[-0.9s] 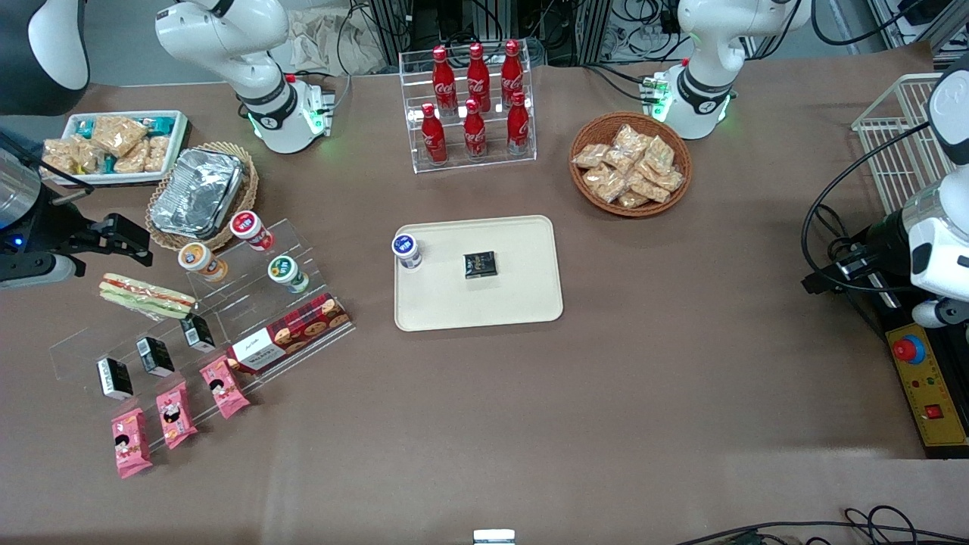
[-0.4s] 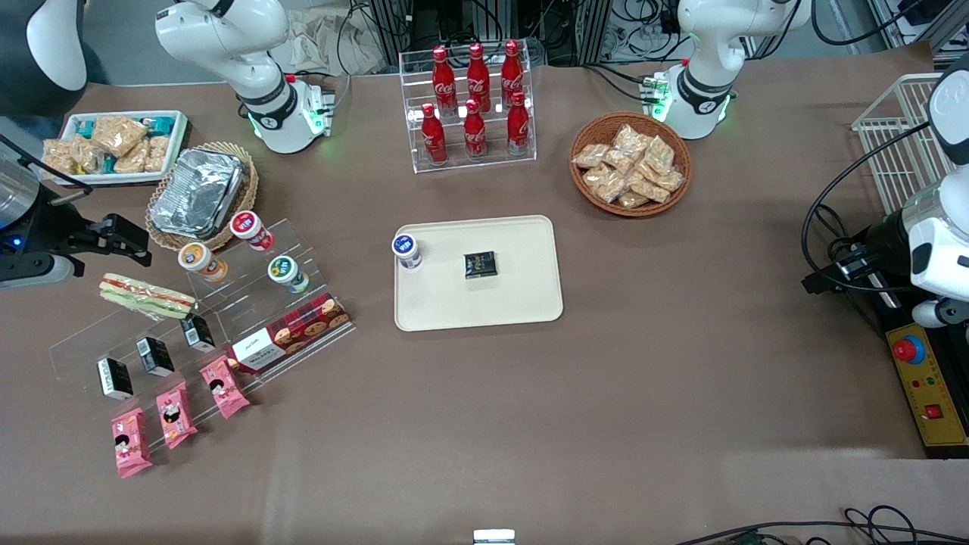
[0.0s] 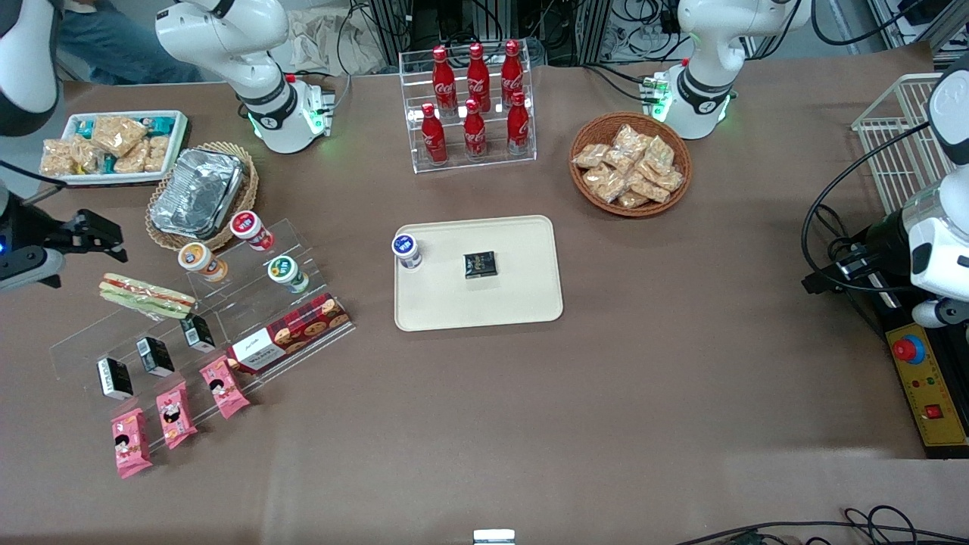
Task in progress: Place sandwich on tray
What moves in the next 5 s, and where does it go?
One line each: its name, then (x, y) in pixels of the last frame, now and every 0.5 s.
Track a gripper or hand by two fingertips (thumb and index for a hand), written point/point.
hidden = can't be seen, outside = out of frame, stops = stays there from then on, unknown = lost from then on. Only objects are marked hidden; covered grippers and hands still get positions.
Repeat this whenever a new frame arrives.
wrapped sandwich: (147, 297) (147, 297) (147, 297) (147, 297) (147, 297) (146, 298) (127, 311) (115, 319) (238, 319) (362, 318) (405, 315)
left gripper: (126, 259)/(121, 239) (102, 265)/(94, 247) (106, 290)/(101, 275) (127, 294)/(130, 277) (139, 298)/(146, 277) (141, 303)/(150, 284) (112, 314)/(122, 294) (88, 325)/(98, 306) (229, 326)/(237, 307) (370, 327)/(375, 307) (414, 324)/(418, 305)
human hand: outside outside (319, 38)/(310, 45) (420, 44)/(411, 50) (495, 33)/(488, 42) outside outside (527, 5)/(519, 12) outside outside outside

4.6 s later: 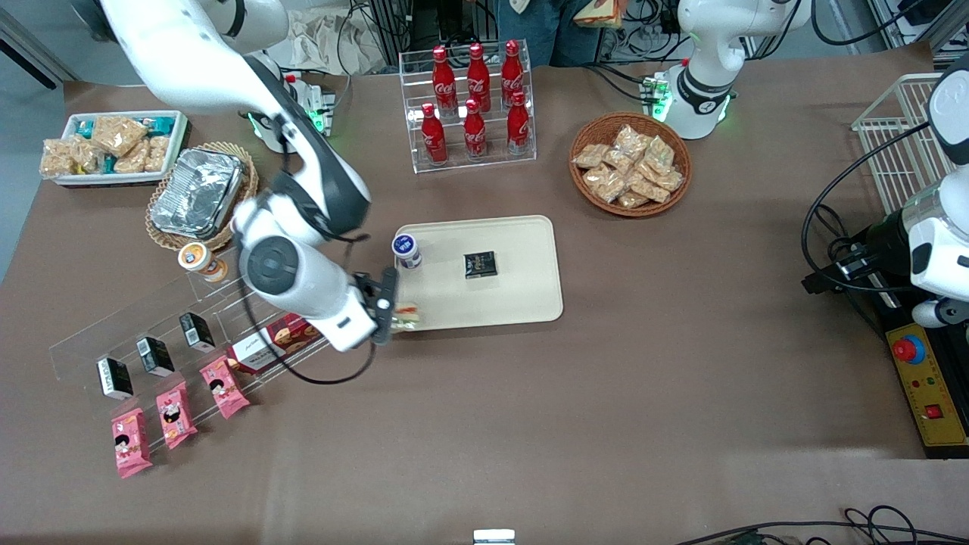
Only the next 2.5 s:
wrapped sandwich: (380, 318) (409, 315) (438, 311) (460, 309) stops
left gripper: (391, 327)/(395, 307) (418, 323)/(422, 304) (444, 319)/(448, 301) (465, 317)/(468, 298) (462, 317)/(467, 296) (423, 309)/(437, 284)

